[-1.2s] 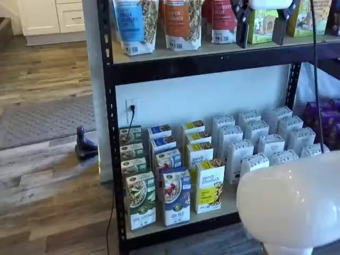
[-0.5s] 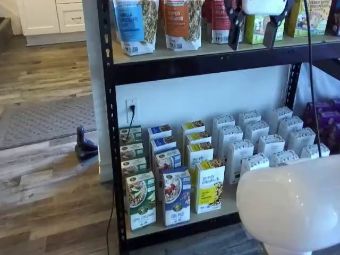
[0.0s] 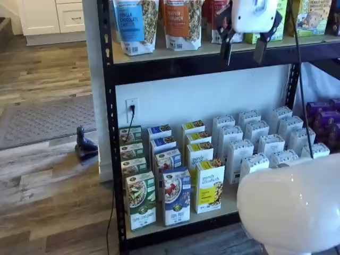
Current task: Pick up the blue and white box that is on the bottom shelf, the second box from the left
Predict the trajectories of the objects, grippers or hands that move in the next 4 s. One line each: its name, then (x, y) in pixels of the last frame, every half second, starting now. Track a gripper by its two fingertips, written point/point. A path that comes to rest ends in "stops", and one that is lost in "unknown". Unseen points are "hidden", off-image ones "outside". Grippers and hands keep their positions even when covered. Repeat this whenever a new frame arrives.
robot gripper: (226, 64)/(258, 63) (217, 83)/(249, 81) (211, 105)/(242, 100) (205, 126)/(235, 121) (198, 148)/(227, 142) (193, 167)/(220, 161) (190, 181)/(216, 175) (187, 189)/(212, 184) (183, 193)/(207, 187)

